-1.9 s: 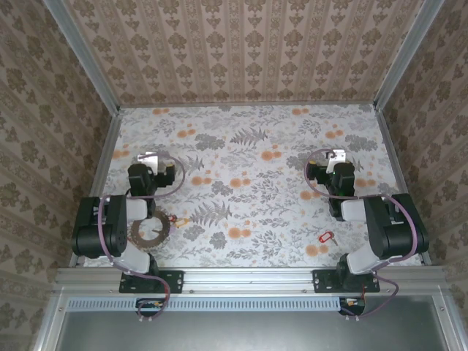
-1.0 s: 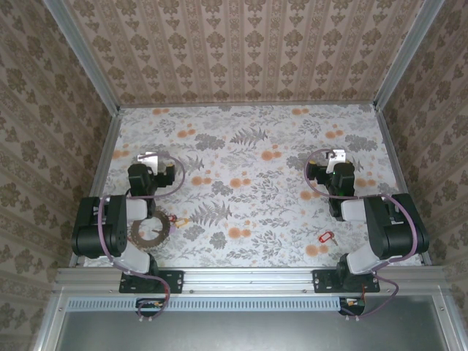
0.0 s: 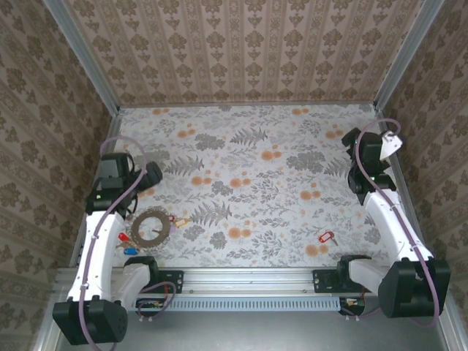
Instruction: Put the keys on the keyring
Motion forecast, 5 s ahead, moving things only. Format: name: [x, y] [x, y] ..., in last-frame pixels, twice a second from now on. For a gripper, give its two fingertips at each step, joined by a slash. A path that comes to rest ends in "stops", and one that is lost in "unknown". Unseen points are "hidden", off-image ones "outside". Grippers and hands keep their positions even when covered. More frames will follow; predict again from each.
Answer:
metal keyring disc with tagged keys: [150, 229] [150, 229] [186, 218] [222, 206] [238, 203] stops
robot's left gripper: [128, 183]/[154, 170] [154, 224]/[176, 210] [167, 221]/[190, 210] [230, 207]/[254, 207] [239, 200]/[260, 201] [188, 177]/[210, 173] [177, 173]/[202, 175] [174, 171]/[199, 173] [175, 170]/[201, 174] [178, 170]/[204, 177] [179, 170]/[205, 180]
robot's right gripper: [357, 135]/[376, 156] [305, 167]/[327, 180] [303, 160]/[326, 173] [324, 167]/[340, 188] [308, 180]/[318, 187] [265, 184]/[269, 188] [254, 183]/[259, 186] [251, 186]/[255, 189] [250, 184]/[255, 187] stops

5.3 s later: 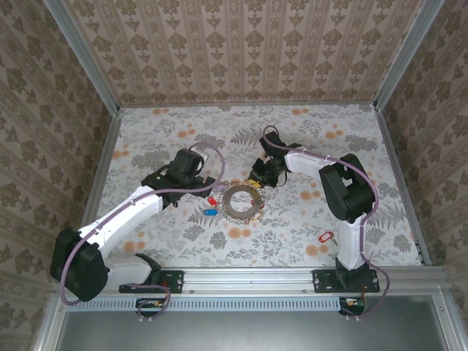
metal keyring disc with tagged keys: [241, 202] [241, 202] [243, 204] [245, 203] [249, 202] [252, 201] [251, 201] [245, 204] [239, 207] stops
robot's left gripper: [181, 170]/[207, 181] [185, 171]/[209, 184] [210, 183]/[225, 205] [241, 191]/[245, 205] [252, 188]/[255, 197] [254, 188]/[256, 192] [253, 187]/[253, 187] [242, 184]/[242, 184] [236, 194]/[236, 194] [238, 199]/[238, 199] [238, 200]/[238, 200]
robot's right gripper: [251, 182]/[253, 184] [251, 183]/[252, 184] [255, 185]/[256, 185] [259, 187]/[259, 187] [259, 189]/[259, 189] [258, 188]/[258, 188] [256, 183]/[260, 191] [265, 169]/[273, 171] [254, 201]/[256, 188] [244, 203]/[245, 191] [244, 196]/[244, 195]

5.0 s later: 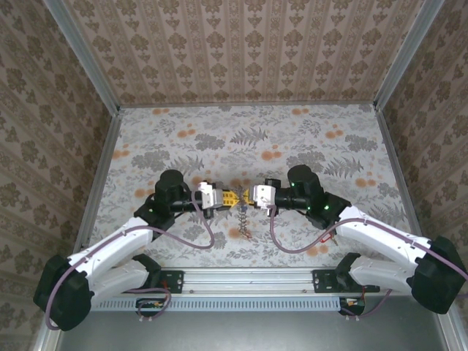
metal keyring disc with tagged keys: [242, 208] [252, 202] [249, 205] [251, 205] [250, 208] [249, 207] [249, 202] [245, 201] stops
robot's left gripper: [238, 200]/[238, 200] [237, 194]/[238, 212] [245, 190]/[247, 200] [248, 194]/[248, 195] [247, 198]/[247, 198] [247, 200]/[247, 200] [237, 187]/[238, 199] [236, 186]/[238, 197] [240, 187]/[241, 192] [229, 181]/[232, 192] [236, 183]/[237, 190]
robot's right gripper: [244, 196]/[244, 195] [252, 193]/[252, 193] [251, 196]/[251, 195] [250, 195]/[250, 193] [255, 200]/[255, 191] [251, 201]/[251, 196] [250, 192]/[250, 191] [247, 185]/[247, 184] [244, 189]/[244, 188] stops

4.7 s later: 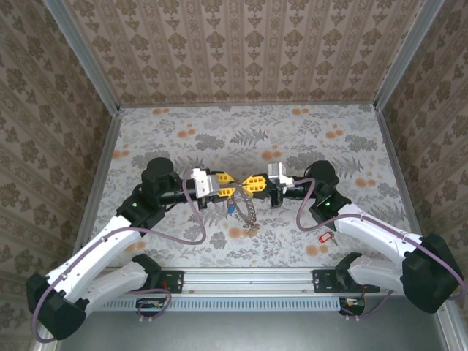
robot's left gripper: [234, 182]/[235, 189] [238, 185]/[239, 192] [239, 188]/[239, 189] [236, 195]/[236, 195] [237, 197]/[237, 197] [238, 199]/[238, 199] [232, 194]/[233, 202] [228, 186]/[230, 197] [231, 190]/[232, 193] [232, 191]/[233, 197] [234, 191]/[234, 198]
robot's right gripper: [242, 187]/[242, 186] [242, 187]/[242, 186] [242, 190]/[242, 185] [244, 203]/[244, 193] [243, 205]/[242, 195] [241, 198]/[241, 198] [239, 192]/[239, 191] [237, 187]/[237, 186] [237, 192]/[237, 191] stops

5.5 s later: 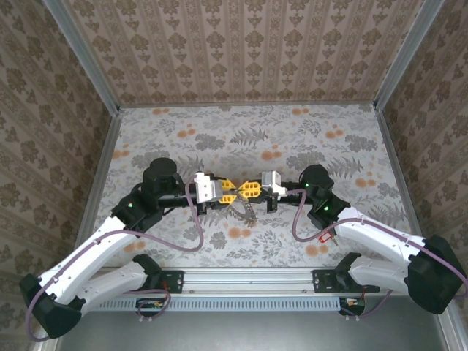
robot's left gripper: [235, 189]/[236, 197] [232, 187]/[234, 196] [234, 190]/[235, 191] [233, 194]/[233, 194] [235, 198]/[235, 199] [236, 199]/[236, 199] [230, 190]/[231, 200] [236, 185]/[237, 195] [238, 188]/[239, 192] [238, 192]/[238, 192] [237, 194]/[237, 194]
robot's right gripper: [239, 191]/[239, 190] [239, 190]/[239, 189] [239, 190]/[239, 189] [241, 197]/[241, 189] [242, 202]/[242, 195] [239, 200]/[239, 197] [241, 193]/[241, 192] [242, 186]/[242, 185] [241, 192]/[241, 191] [242, 195]/[242, 192] [243, 200]/[243, 192]

